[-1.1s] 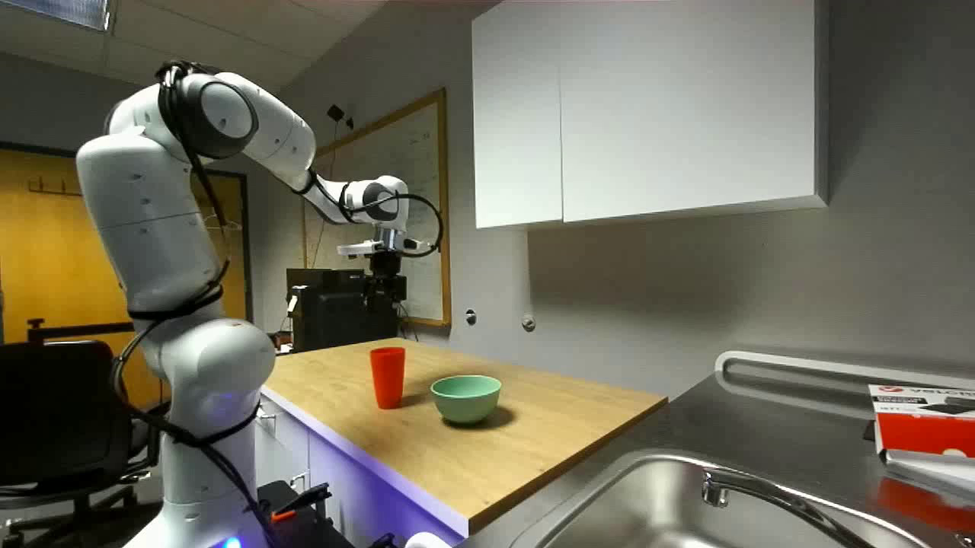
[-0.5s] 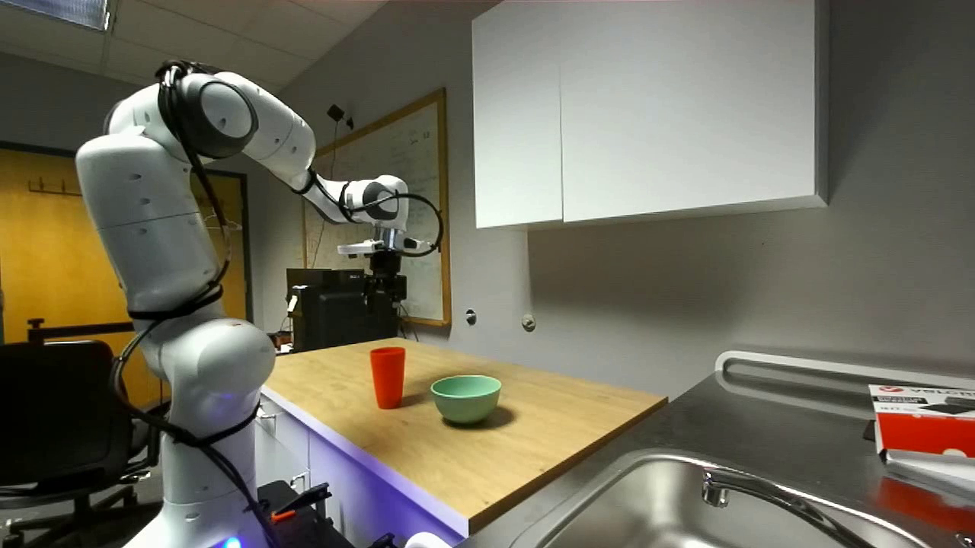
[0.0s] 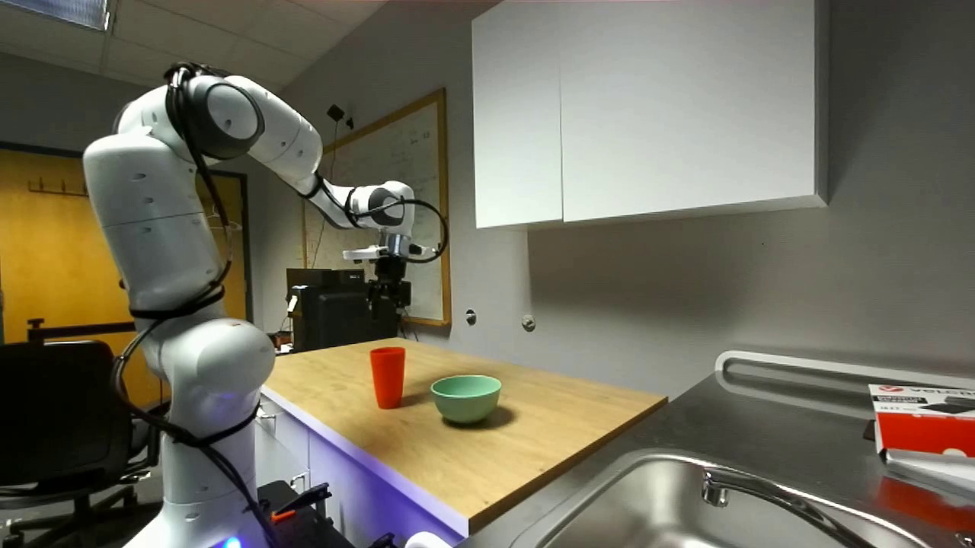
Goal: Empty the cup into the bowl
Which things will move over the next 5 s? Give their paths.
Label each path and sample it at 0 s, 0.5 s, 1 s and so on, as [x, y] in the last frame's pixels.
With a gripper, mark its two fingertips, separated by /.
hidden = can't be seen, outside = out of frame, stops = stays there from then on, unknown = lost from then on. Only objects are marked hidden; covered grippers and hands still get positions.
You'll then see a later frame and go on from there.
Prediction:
red plastic cup: [388, 376] [388, 376] [388, 376] [386, 376] [391, 370] [420, 356] [447, 348] [454, 346] [461, 343] [459, 337] [452, 329]
gripper: [396, 322]/[376, 319] [398, 340]/[379, 334] [386, 357]/[371, 347] [379, 366]/[373, 361] [384, 359]/[383, 358] [413, 341]/[412, 341] [445, 340]/[444, 339] [452, 341]/[451, 340] [451, 341]/[450, 340] [446, 327]/[445, 325] [435, 316]/[434, 315]

